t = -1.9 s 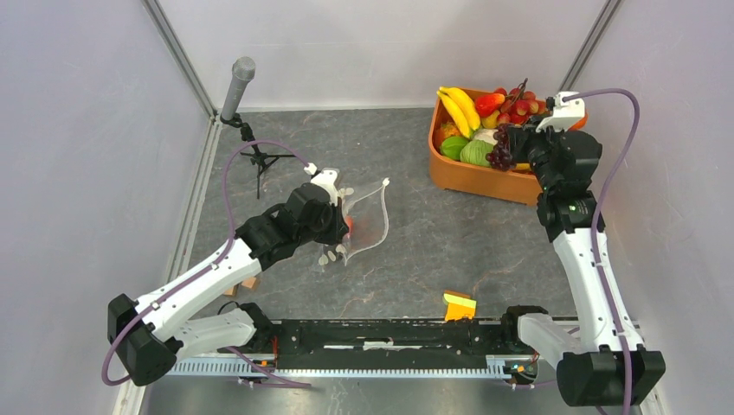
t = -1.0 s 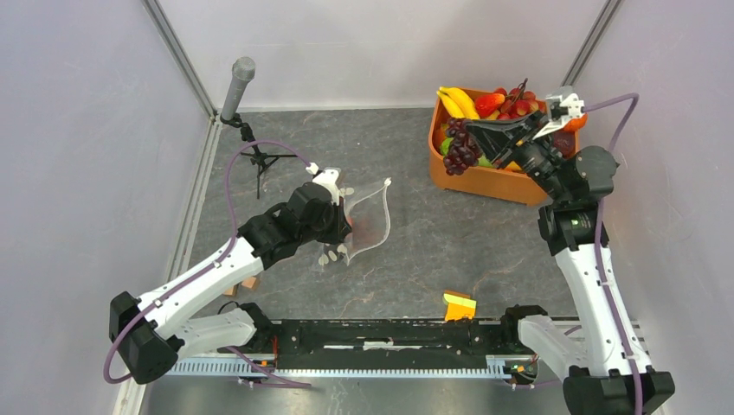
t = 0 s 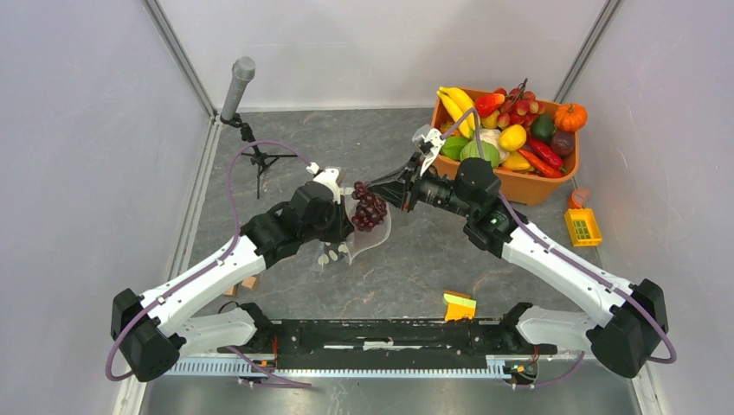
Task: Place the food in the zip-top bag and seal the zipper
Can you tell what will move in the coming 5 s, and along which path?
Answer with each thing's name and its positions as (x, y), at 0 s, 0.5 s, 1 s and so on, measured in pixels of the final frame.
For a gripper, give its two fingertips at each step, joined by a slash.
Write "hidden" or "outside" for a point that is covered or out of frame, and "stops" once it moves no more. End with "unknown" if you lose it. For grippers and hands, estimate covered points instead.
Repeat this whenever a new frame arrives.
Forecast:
clear zip-top bag with white dots: (357, 225) (357, 223) (355, 222) (352, 229) (353, 232) (353, 229) (353, 226) (347, 223) (342, 231) stops
dark purple grape bunch: (368, 207) (372, 215) (366, 209) (362, 231) (361, 237) (360, 233) (359, 228) (346, 222) (343, 229) stops
robot's left gripper: (352, 228)/(352, 228) (352, 227)/(352, 227) (352, 226)/(352, 226) (348, 223)/(348, 223) (345, 222)/(345, 222) (345, 223)/(345, 223) (342, 222)/(342, 222) (327, 208)/(327, 208) (331, 221)/(331, 221) (337, 222)/(337, 222) (337, 223)/(337, 223)
robot's right gripper: (369, 184)/(370, 183) (373, 207)/(374, 205) (366, 193)/(366, 191) (361, 238)/(365, 212) (385, 214)/(402, 198) (382, 247)/(395, 237) (383, 234)/(383, 234) (359, 185)/(359, 185) (378, 213)/(378, 213) (390, 191)/(411, 178) (494, 135)/(525, 137)

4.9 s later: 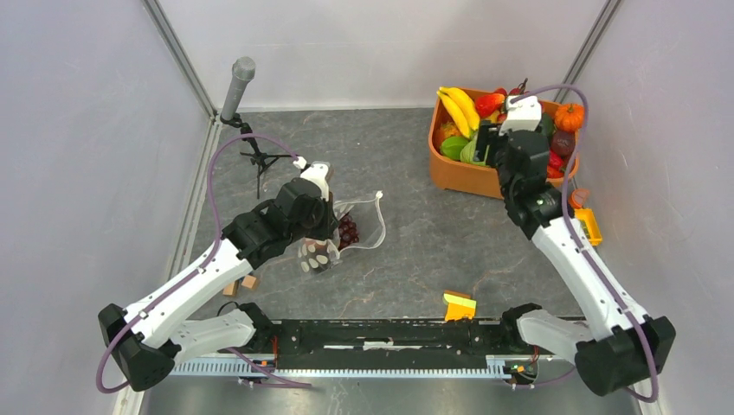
round dark maroon fruit: (563, 143) hidden hidden (563, 143) hidden hidden hidden (461, 143) (409, 187) (372, 227) (360, 236)
robot's right gripper: (483, 135)/(514, 135) (526, 134)/(555, 145) (549, 112)/(577, 120) (553, 127)/(579, 127) (552, 137)/(576, 134) (553, 138)/(571, 136) (538, 146)/(556, 145) (488, 133)/(503, 128) (405, 177)/(414, 165) (362, 235)/(369, 221) (355, 236)/(364, 223)

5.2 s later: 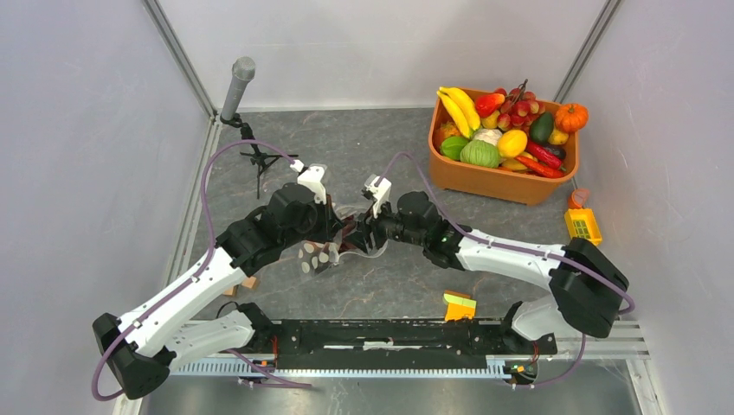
small orange pumpkin: (571, 117) (571, 117) (571, 117) hidden (571, 117) (571, 117) (571, 117) (570, 117) (561, 122) (507, 149) (414, 198)
robot's right gripper: (344, 237)/(354, 223) (347, 240)/(361, 216) (420, 168)/(453, 156) (530, 109)/(567, 120) (556, 115)/(588, 127) (563, 106)/(594, 118) (558, 112)/(586, 122) (559, 109)/(582, 117) (548, 123)/(572, 131) (479, 147)/(500, 140) (401, 209)/(413, 188)

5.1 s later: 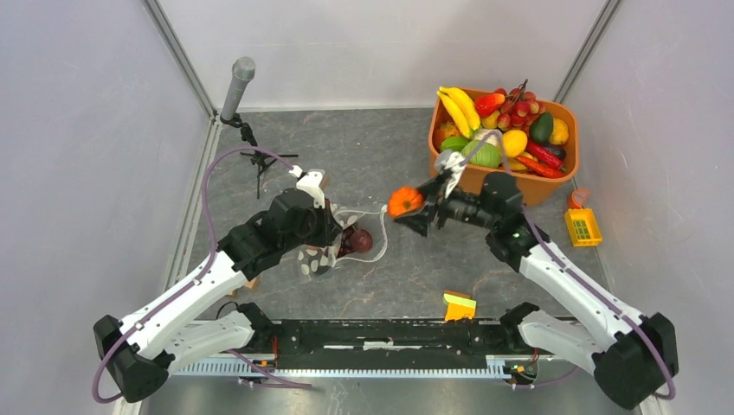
round dark maroon fruit: (360, 241) (357, 240) hidden hidden hidden (357, 235) (358, 234) (348, 232) (339, 231) stops
small orange pumpkin: (405, 203) (362, 248) (355, 240) (349, 237) (349, 238) (352, 241) (350, 243) (343, 255) (335, 266) stops
robot's left gripper: (341, 228)/(341, 228) (342, 229)/(342, 229) (342, 231)/(342, 231) (345, 226)/(345, 226) (339, 217)/(339, 217) (338, 217)/(338, 217) (333, 217)/(333, 217) (302, 214)/(302, 214) (300, 215)/(322, 215) (323, 217)/(341, 219) (322, 218)/(322, 218)
robot's right gripper: (396, 216)/(406, 195) (356, 264)/(366, 242) (349, 246)/(364, 226) (333, 244)/(345, 222) (332, 247)/(344, 215) (376, 233)/(393, 220) (376, 233)/(376, 233) (350, 218)/(350, 218) (358, 213)/(358, 213) (355, 215)/(355, 215) (354, 217)/(354, 217)

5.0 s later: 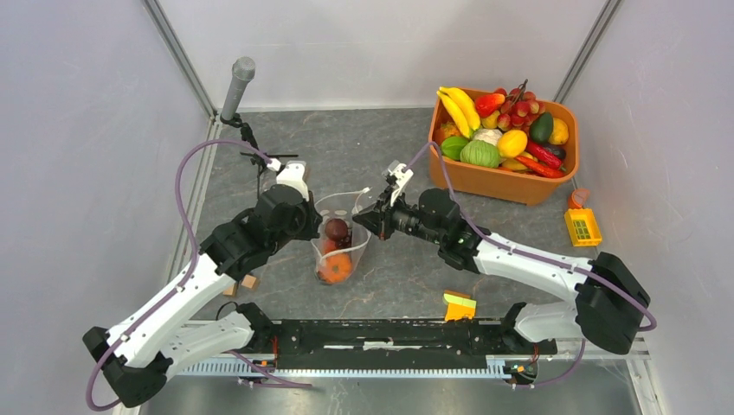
clear zip-top bag with white dots: (341, 236) (305, 232) (311, 243) (314, 243) stops
dark purple grape bunch: (342, 240) (308, 226) (317, 240) (319, 241) stops
small orange pumpkin: (334, 267) (299, 255) (309, 268) stops
robot's left gripper: (320, 217)/(320, 217) (298, 210)/(298, 210) (315, 221)/(315, 221) (316, 221)/(316, 221) (317, 222)/(317, 222) (318, 222)/(318, 222) (319, 221)/(319, 221) stops
robot's right gripper: (352, 217)/(352, 217) (338, 201)/(339, 200) (378, 200)/(386, 195) (476, 110)/(502, 110) (474, 100)/(498, 108) (484, 87)/(503, 103) (481, 92)/(498, 107) (483, 101)/(497, 112) (467, 105)/(484, 109) (402, 172)/(414, 160) (351, 234)/(358, 217)

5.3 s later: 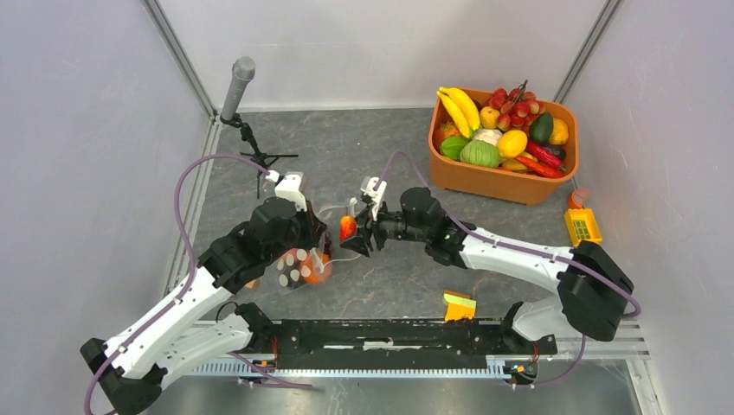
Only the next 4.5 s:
red-orange mango: (349, 228) (341, 238) (340, 242) stops
dark green avocado: (542, 127) (542, 127) (542, 127) (542, 127) (542, 127) (542, 127) (541, 128) (541, 132) (540, 137) (539, 144)
robot's right gripper: (341, 242)/(348, 225) (338, 241)/(347, 218) (346, 231)/(360, 202) (461, 120)/(496, 115) (555, 126)/(585, 135) (544, 125)/(566, 132) (541, 117)/(561, 124) (535, 124)/(554, 131) (534, 132)/(550, 139) (529, 148)/(546, 154)

